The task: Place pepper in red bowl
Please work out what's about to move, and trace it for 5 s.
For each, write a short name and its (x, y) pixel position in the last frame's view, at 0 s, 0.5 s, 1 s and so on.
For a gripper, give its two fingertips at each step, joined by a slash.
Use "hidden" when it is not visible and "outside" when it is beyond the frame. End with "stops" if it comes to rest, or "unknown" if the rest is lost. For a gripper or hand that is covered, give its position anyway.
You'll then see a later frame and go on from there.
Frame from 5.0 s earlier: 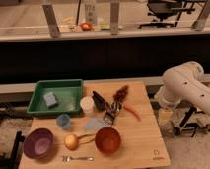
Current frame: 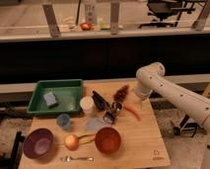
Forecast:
red chili pepper: (133, 111) (133, 111) (133, 111) (133, 111) (133, 111) (133, 111) (133, 110) (134, 107) (135, 104) (136, 101) (137, 99)
robot's right gripper: (142, 108)/(130, 91) (140, 108)/(129, 92) (139, 109)/(128, 93) (138, 109)/(128, 93) (138, 109)/(128, 93) (135, 110)/(128, 94) (132, 112)/(128, 97) (130, 109)/(129, 104) (130, 106)/(130, 105) (133, 100)/(133, 99) (134, 97)/(133, 96)

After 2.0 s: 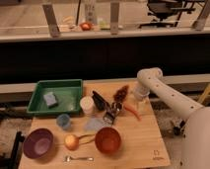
red chili pepper: (133, 111) (133, 111) (133, 110) (134, 107) (135, 104) (136, 101) (137, 99) (135, 100) (132, 101) (129, 102) (127, 103)
robot's right gripper: (138, 109)/(128, 93) (135, 110)/(128, 94) (132, 112)/(128, 97) (130, 109)/(129, 104) (130, 106)/(130, 105) (133, 100)/(133, 99) (134, 97)/(133, 96) (132, 96)/(132, 95) (130, 98)/(128, 92) (128, 99)/(125, 87) (124, 94)/(123, 88)

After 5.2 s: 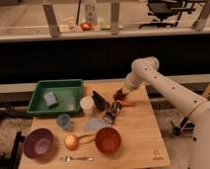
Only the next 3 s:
robot's right gripper: (124, 92)/(123, 88) (122, 94)/(120, 87) (125, 100)/(121, 83) (127, 103)/(123, 86) (130, 106)/(127, 89) (129, 108)/(126, 92) (127, 109)/(125, 96)

